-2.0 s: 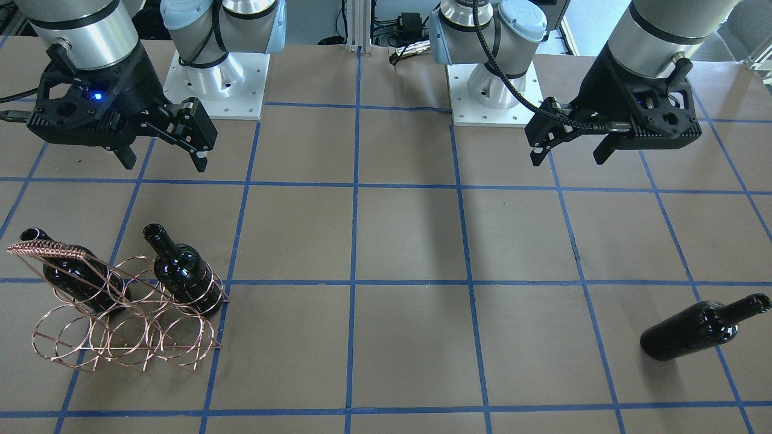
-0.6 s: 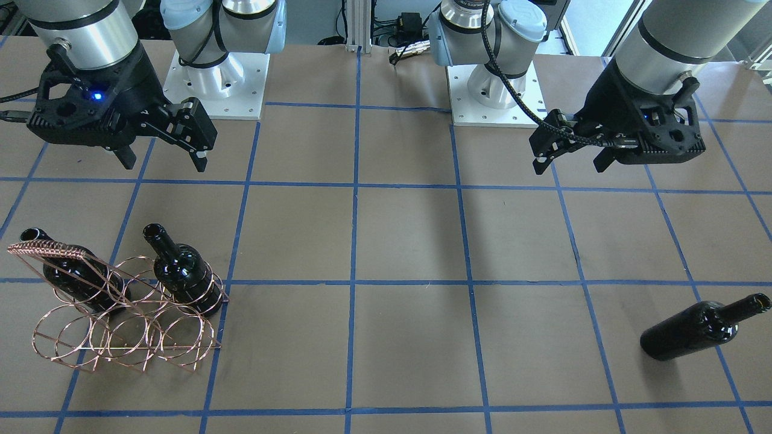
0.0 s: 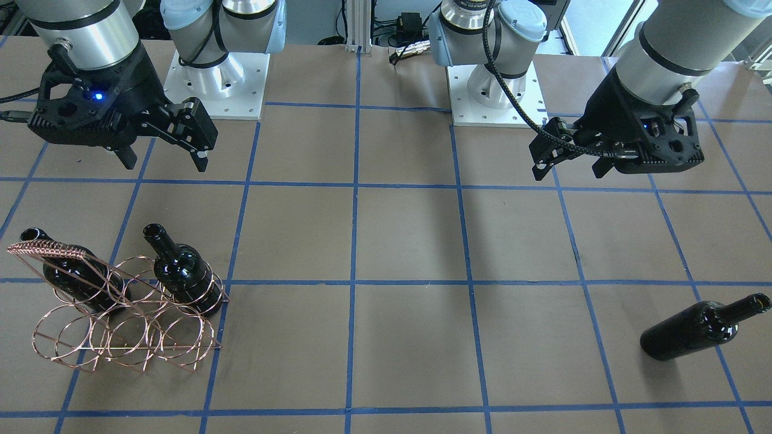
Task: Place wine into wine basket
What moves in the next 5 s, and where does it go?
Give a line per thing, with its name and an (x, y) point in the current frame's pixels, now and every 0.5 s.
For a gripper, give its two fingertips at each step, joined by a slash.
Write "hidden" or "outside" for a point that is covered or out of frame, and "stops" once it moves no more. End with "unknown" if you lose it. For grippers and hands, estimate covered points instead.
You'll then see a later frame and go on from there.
robot's left gripper: (593, 173)/(538, 175) (634, 184)/(581, 189) (723, 214)/(669, 218) outside/(736, 251) outside/(729, 288) (770, 308)/(721, 305) (758, 315)/(718, 313) (757, 317)/(723, 316) (758, 317)/(722, 316) (748, 318)/(721, 316) (739, 317)/(721, 316)

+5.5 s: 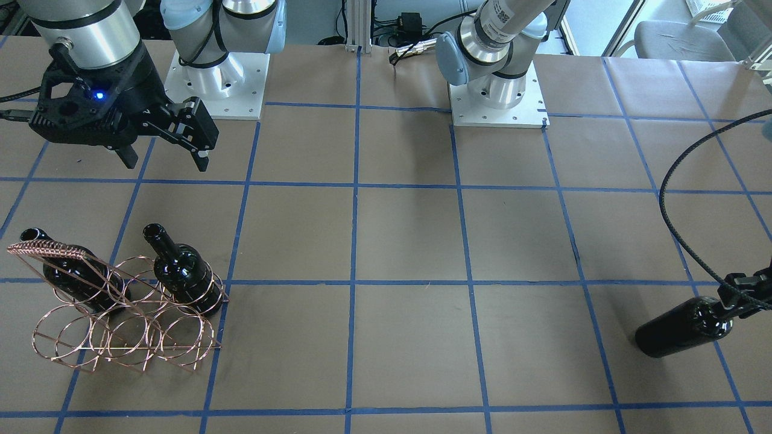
dark wine bottle: (696, 324) (608, 301) (520, 279) (457, 249) (423, 214) (418, 212) stops
robot's left gripper: (736, 313)/(718, 312) (680, 305)/(662, 306) (564, 276)/(545, 278) (463, 225)/(445, 227) (442, 200)/(425, 202) (440, 201)/(423, 202) (437, 201)/(420, 202) (446, 196)/(409, 198) (487, 183)/(433, 186) (599, 173)/(538, 177) (670, 149)/(608, 154)
robot's right gripper: (202, 166)/(136, 163) (202, 166)/(136, 163) (202, 166)/(136, 163) (202, 166)/(136, 163) (202, 166)/(136, 163) (202, 166)/(136, 163) (199, 162)/(132, 160) (198, 159)/(130, 156) (216, 166)/(150, 165) (312, 174)/(249, 166) (413, 181)/(357, 166)

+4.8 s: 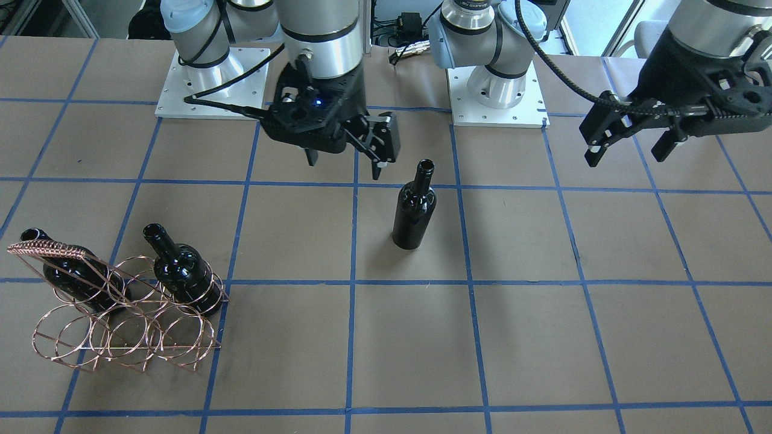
dark wine bottle: (414, 209) (414, 209) (414, 209) (414, 209) (414, 209) (396, 207) (309, 200) (223, 192) (144, 188) (130, 212) (115, 237)
robot's left gripper: (651, 158)/(590, 163) (678, 142)/(617, 148) (677, 138)/(617, 145) (675, 133)/(615, 140) (672, 130)/(613, 137) (669, 129)/(610, 136) (663, 130)/(604, 135) (622, 133)/(566, 137) (571, 127)/(515, 133) stops
robot's right gripper: (372, 176)/(314, 163) (445, 190)/(392, 175) (451, 191)/(403, 179) (442, 187)/(402, 176) (430, 180)/(407, 174) (427, 179)/(410, 174) (389, 167)/(370, 163) (250, 143)/(229, 140) (115, 140)/(92, 139) (80, 175)/(55, 174) (72, 205)/(47, 205)

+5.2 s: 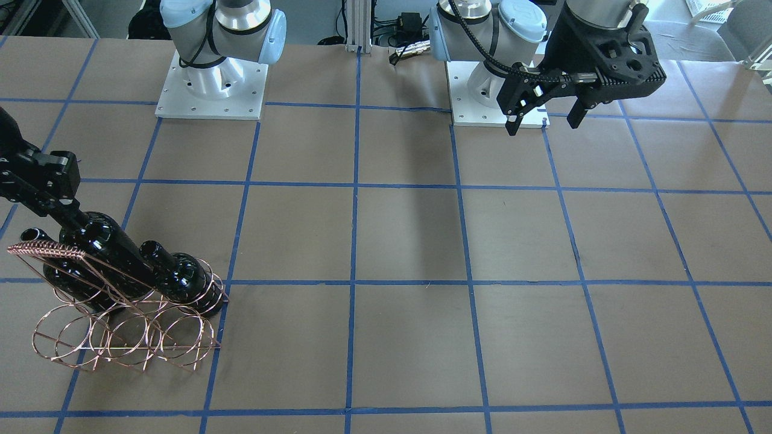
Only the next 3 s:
dark wine bottle: (109, 247) (112, 255) (116, 262) (119, 269) (123, 273) stops
robot's left gripper: (569, 125)/(512, 131) (568, 126)/(512, 132) (566, 125)/(510, 132) (564, 123)/(508, 129) (545, 124)/(492, 127) (549, 131)/(494, 132) (562, 134)/(504, 132)
robot's right gripper: (71, 209)/(46, 209) (70, 214)/(44, 215) (76, 223)/(51, 224) (87, 240)/(63, 242) (88, 246)/(54, 248) (88, 221)/(12, 225) (144, 160)/(67, 163)

